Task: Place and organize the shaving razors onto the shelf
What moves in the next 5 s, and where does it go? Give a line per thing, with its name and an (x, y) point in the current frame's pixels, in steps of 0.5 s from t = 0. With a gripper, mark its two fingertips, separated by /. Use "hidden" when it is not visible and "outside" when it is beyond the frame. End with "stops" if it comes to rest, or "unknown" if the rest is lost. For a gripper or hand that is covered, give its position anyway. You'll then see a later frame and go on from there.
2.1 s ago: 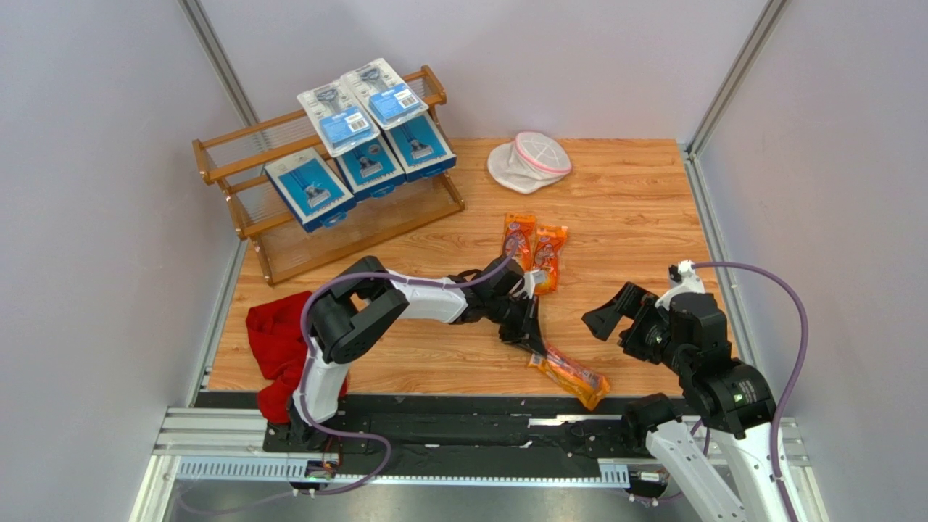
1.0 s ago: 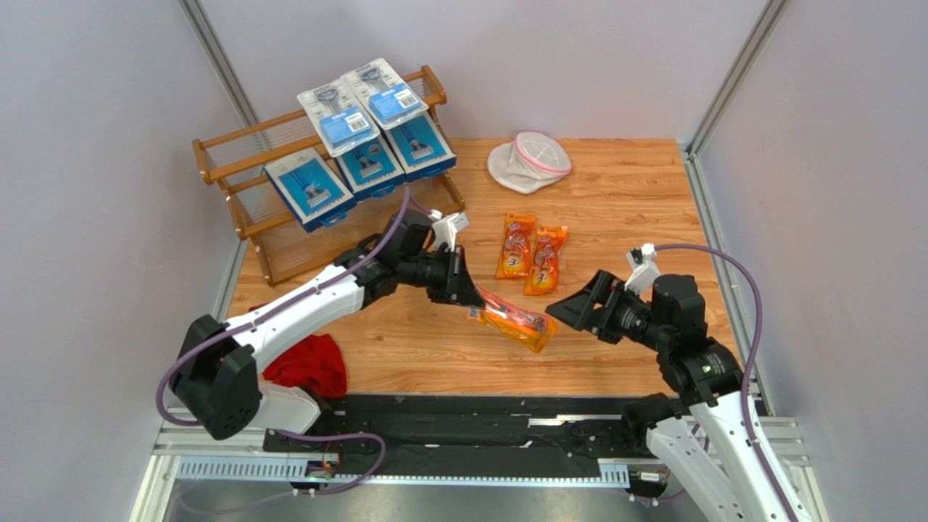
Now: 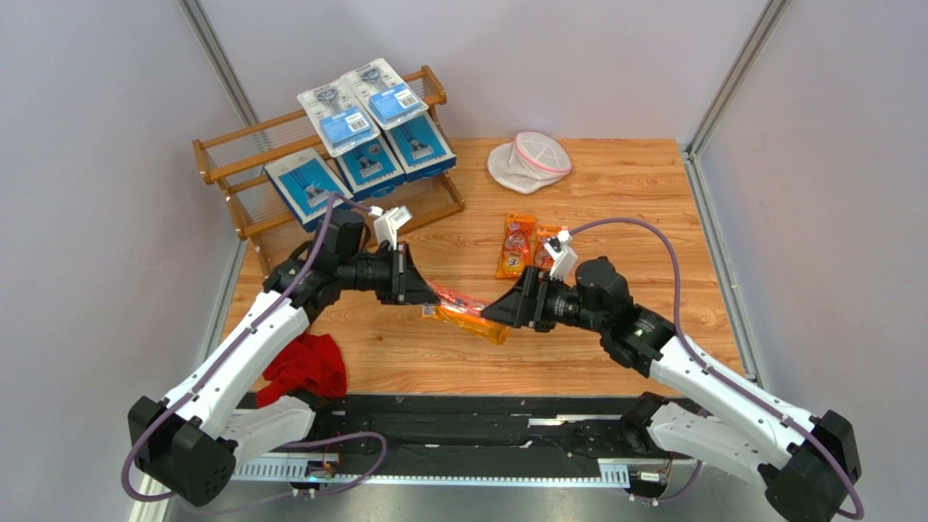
orange razor pack: (467, 313) (465, 306) (467, 310) (467, 315) (444, 302) (400, 281) (371, 255) (358, 232) (343, 237) (339, 233) (338, 231)
robot's left gripper: (437, 300)/(437, 300) (437, 292)/(437, 292) (427, 292)/(436, 292) (383, 283)/(407, 283) (362, 283)/(389, 285) (349, 288)/(377, 292) (336, 289)/(366, 296) (318, 290)/(355, 301) (311, 288)/(347, 303) (315, 294)/(349, 312) (314, 300)/(349, 318)
robot's right gripper: (482, 314)/(501, 316) (482, 312)/(487, 313) (479, 311)/(480, 311) (480, 315)/(481, 316) (458, 304)/(459, 305) (404, 273)/(405, 274) (377, 244)/(377, 245) (368, 224)/(368, 226) (356, 234)/(357, 235) (352, 231)/(353, 233) (349, 227)/(351, 232)

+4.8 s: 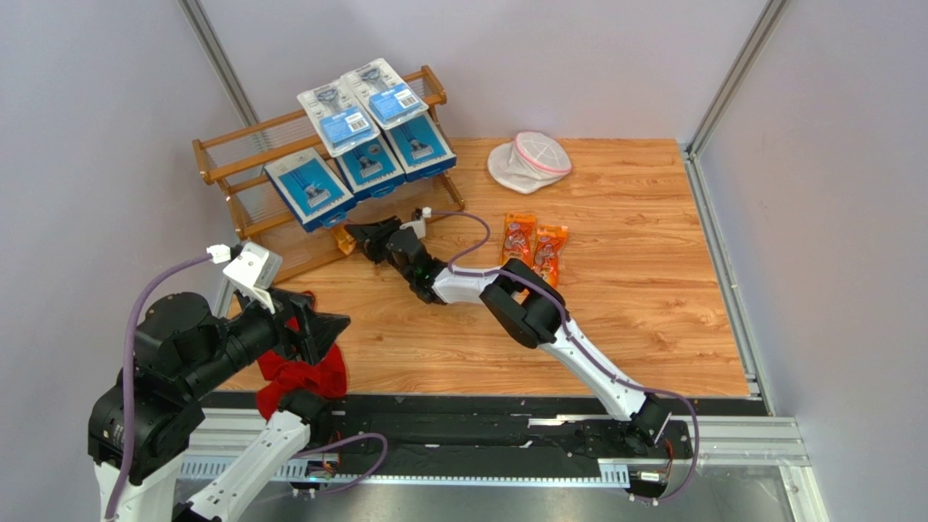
robot's left gripper: (314, 298)/(349, 316) (316, 301)/(350, 320) (318, 303)/(351, 322) (319, 305)/(352, 323) (320, 308)/(353, 326) (321, 309)/(354, 327) (321, 309)/(354, 327) (320, 310)/(353, 328) (321, 313)/(354, 330) (328, 313)/(360, 329) (349, 310)/(377, 324)
robot's right gripper: (350, 227)/(351, 230) (349, 229)/(352, 237) (344, 227)/(350, 242) (347, 235)/(355, 253) (354, 243)/(362, 260) (357, 251)/(360, 257) (352, 252)/(352, 254) (351, 248)/(352, 251) (367, 250)/(371, 260) (391, 232)/(401, 249) (490, 200)/(513, 224)

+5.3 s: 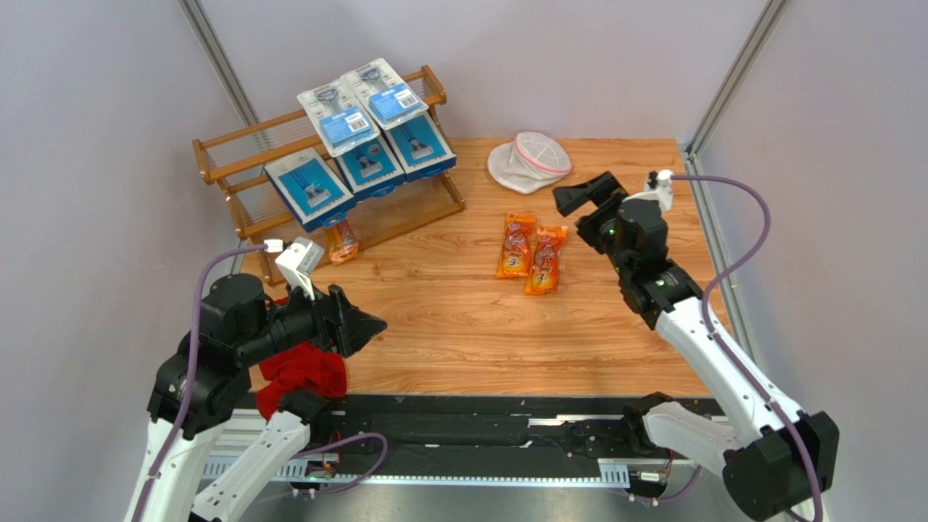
orange razor pack: (547, 260) (547, 260) (546, 259) (542, 258) (550, 258) (522, 271) (443, 321) (415, 346) (416, 341) (424, 324) (436, 303)
robot's left gripper: (359, 309)/(386, 321) (367, 307)/(393, 317) (371, 304)/(396, 314) (373, 304)/(397, 315) (374, 308)/(397, 319) (387, 308)/(408, 316) (394, 311)/(414, 318) (403, 317)/(404, 317) (403, 316)/(403, 316) (413, 298)/(414, 298) (422, 280)/(422, 280)
robot's right gripper: (556, 191)/(581, 216) (569, 230)/(595, 257) (540, 237)/(565, 262) (545, 257)/(549, 260) (555, 253)/(556, 254) (525, 256)/(525, 256) (440, 313)/(440, 313) (406, 338)/(406, 338) (405, 336)/(435, 328) (462, 323)/(481, 327) (465, 318)/(472, 327)

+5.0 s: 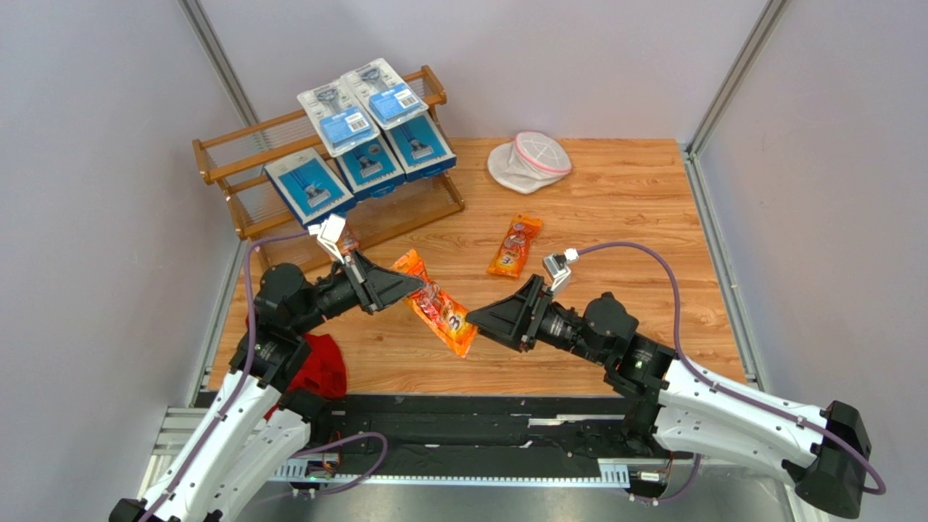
orange razor pack: (436, 303) (435, 303) (435, 303) (440, 302) (445, 304) (430, 323) (393, 291) (376, 242) (370, 225) (367, 215) (365, 216)
robot's left gripper: (422, 280)/(422, 280) (422, 280)/(422, 280) (421, 279)/(421, 279) (408, 286)/(422, 284) (351, 284)/(380, 285) (296, 293)/(334, 293) (288, 301)/(326, 301) (284, 310)/(323, 311) (281, 314)/(320, 315) (281, 317)/(321, 319) (287, 322)/(325, 325)
robot's right gripper: (466, 318)/(473, 327) (449, 327)/(452, 331) (450, 328)/(450, 328) (456, 325)/(456, 325) (463, 329)/(463, 329) (448, 345)/(448, 345) (410, 309)/(410, 309) (388, 254)/(388, 254) (382, 241)/(382, 241) (374, 224)/(375, 224) (375, 228)/(376, 229)

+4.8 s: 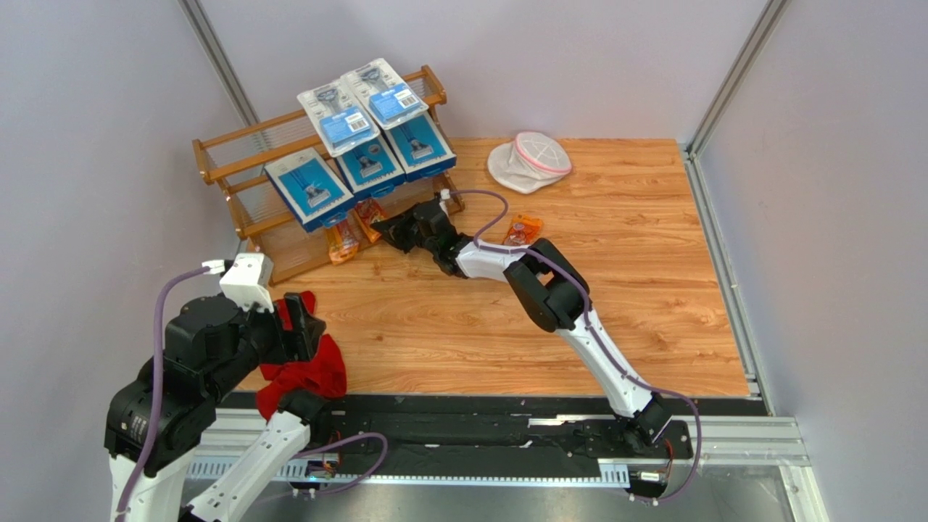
robot's left gripper: (284, 320)/(323, 322) (288, 324)/(326, 327) (290, 325)/(328, 328) (293, 328)/(331, 331) (298, 330)/(335, 333) (308, 334)/(343, 338) (318, 332)/(350, 336) (321, 333)/(353, 337) (324, 333)/(355, 337) stops
robot's right gripper: (375, 226)/(375, 226) (370, 221)/(373, 225) (367, 231)/(373, 239) (373, 238)/(386, 253) (387, 246)/(402, 262) (481, 207)/(503, 225) (535, 246)/(557, 267) (522, 256)/(536, 278) (509, 253)/(519, 273) (506, 265)/(506, 265) (504, 260)/(504, 260)

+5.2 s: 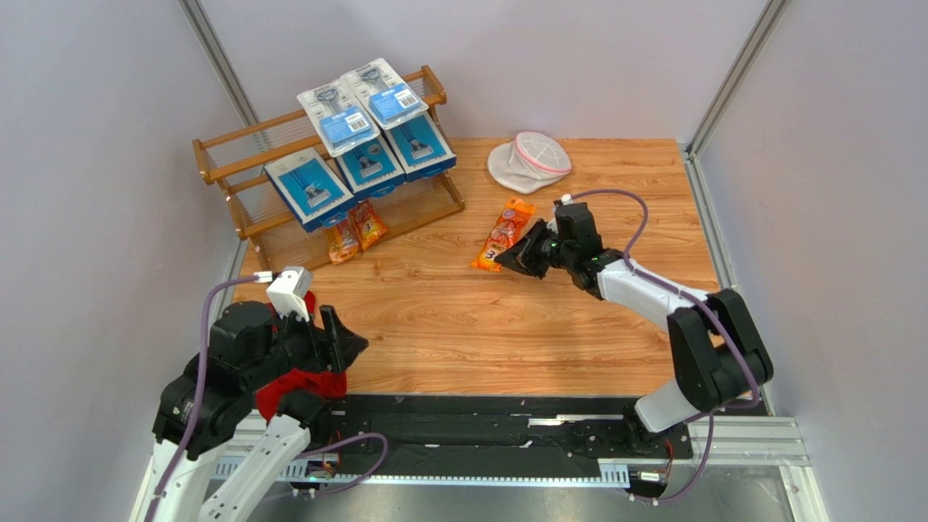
orange razor pack: (505, 235) (457, 271) (420, 327) (410, 359) (410, 367) (412, 349) (406, 329) (402, 326) (402, 328) (404, 324) (412, 315)
robot's left gripper: (338, 337)/(367, 340) (362, 337)/(387, 340) (381, 334)/(402, 339) (390, 332)/(404, 336) (398, 335)/(398, 335) (395, 320)/(395, 320) (384, 302)/(384, 302) (379, 301)/(379, 301) (380, 304)/(380, 304) (376, 307)/(385, 301) (351, 310)/(375, 298)
robot's right gripper: (495, 259)/(495, 259) (462, 301)/(462, 301) (434, 361)/(434, 361) (422, 393)/(422, 393) (422, 398)/(426, 394) (432, 371)/(451, 363) (436, 341)/(448, 350) (417, 351)/(426, 359) (410, 352)/(413, 355) (417, 351)/(418, 352) (426, 345)/(427, 346)

